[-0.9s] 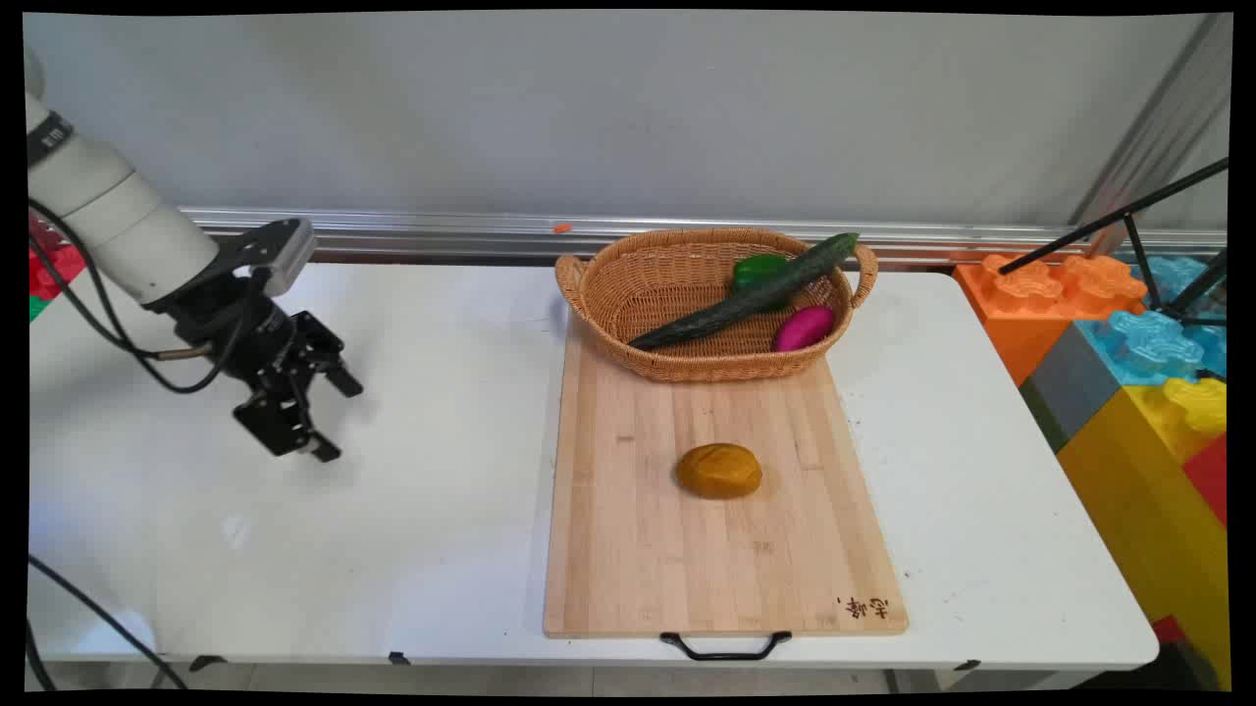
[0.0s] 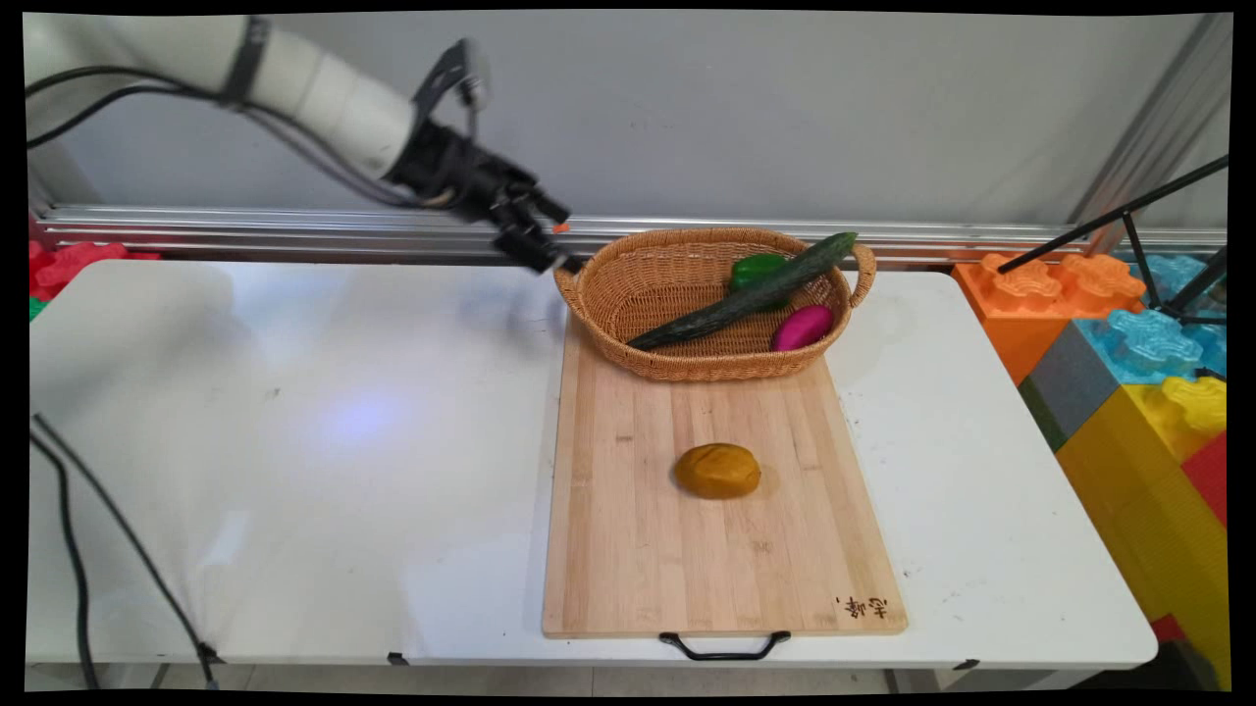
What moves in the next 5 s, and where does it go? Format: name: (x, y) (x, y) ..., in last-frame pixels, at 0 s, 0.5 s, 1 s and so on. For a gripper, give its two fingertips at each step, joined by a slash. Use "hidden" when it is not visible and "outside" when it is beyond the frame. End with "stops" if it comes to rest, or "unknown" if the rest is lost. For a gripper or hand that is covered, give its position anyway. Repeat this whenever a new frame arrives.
dark green cucumber: (752, 298) (752, 298) (752, 298) (753, 292) (757, 264) (762, 236) (777, 203) (814, 232) (801, 355) (753, 471) (720, 526)
black robot gripper: (577, 267)/(565, 218) (631, 282)/(618, 243) (685, 298)/(670, 268) (730, 305)/(714, 284) (739, 283)/(721, 260) (749, 261)/(729, 237) (767, 232)/(747, 207) (791, 269)/(772, 236) (762, 391)/(754, 356) (710, 499)/(710, 460) (683, 547)/(685, 510)

